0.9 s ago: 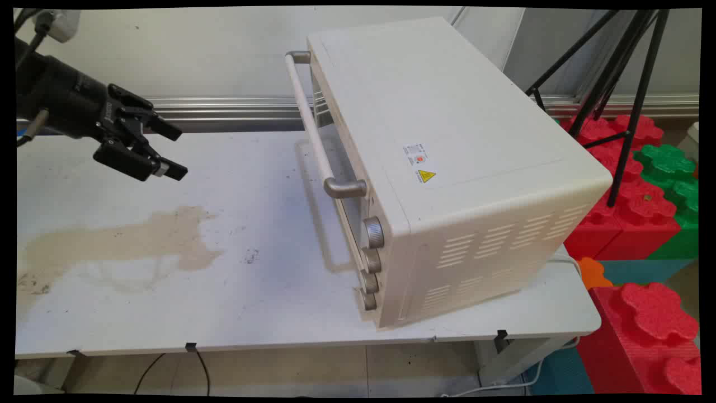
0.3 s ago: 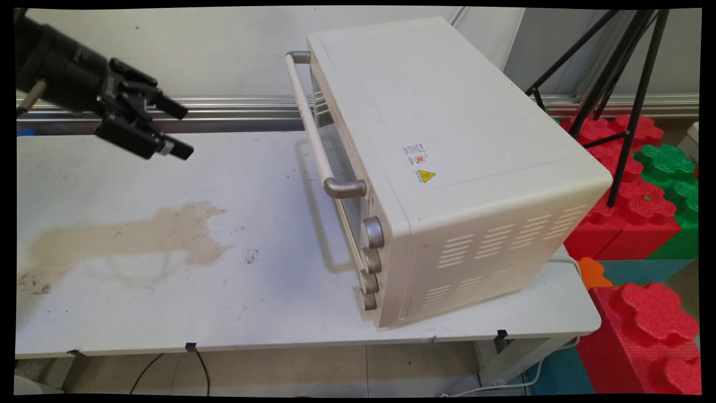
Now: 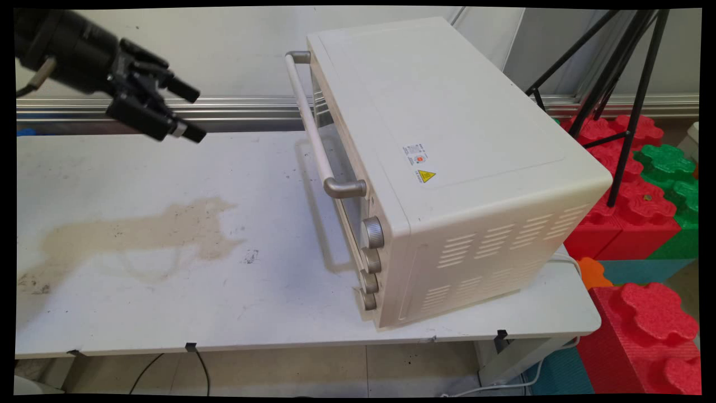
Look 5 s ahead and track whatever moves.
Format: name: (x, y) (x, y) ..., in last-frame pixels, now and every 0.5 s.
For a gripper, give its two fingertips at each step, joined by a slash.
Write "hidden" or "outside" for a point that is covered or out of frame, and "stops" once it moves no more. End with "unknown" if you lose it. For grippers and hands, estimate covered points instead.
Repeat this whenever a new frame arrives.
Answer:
toaster oven glass door with handle: (332, 159) (332, 159) (332, 159) (332, 159) (332, 159) (332, 159) (330, 160) (325, 162) (311, 168) (295, 178) (285, 187)
black robot gripper: (202, 137)/(197, 97) (235, 111)/(227, 73) (267, 99)/(257, 63) (294, 95)/(285, 67) (308, 97)/(303, 83) (320, 104)/(316, 96) (324, 115)/(319, 106) (318, 126)/(313, 117) (290, 147)/(286, 138) (258, 169)/(256, 159) (238, 184)/(236, 174)

